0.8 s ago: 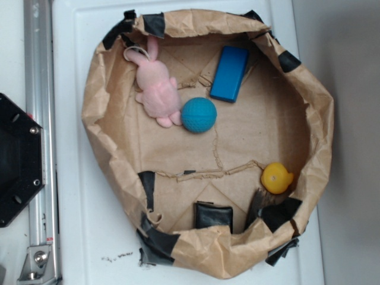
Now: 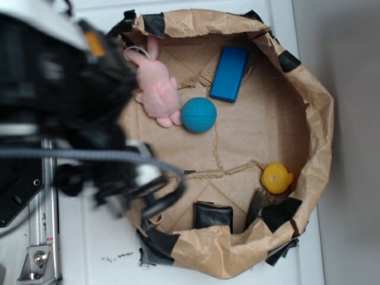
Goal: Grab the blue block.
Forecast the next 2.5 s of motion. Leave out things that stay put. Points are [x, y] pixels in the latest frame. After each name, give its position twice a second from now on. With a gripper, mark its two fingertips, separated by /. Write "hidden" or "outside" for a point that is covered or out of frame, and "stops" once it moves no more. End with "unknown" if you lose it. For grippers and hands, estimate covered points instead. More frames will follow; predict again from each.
blue block: [229, 74] [229, 74] [229, 74] [229, 75] [233, 89] [219, 125]
teal dimpled ball: [198, 115] hidden [198, 115] [199, 115] [201, 120] [178, 141]
black robot gripper: [80, 163]/[122, 154] [164, 124]/[206, 115] [202, 68]/[249, 68] [207, 65]/[254, 74] [214, 77]/[257, 88] [205, 109]/[240, 124]

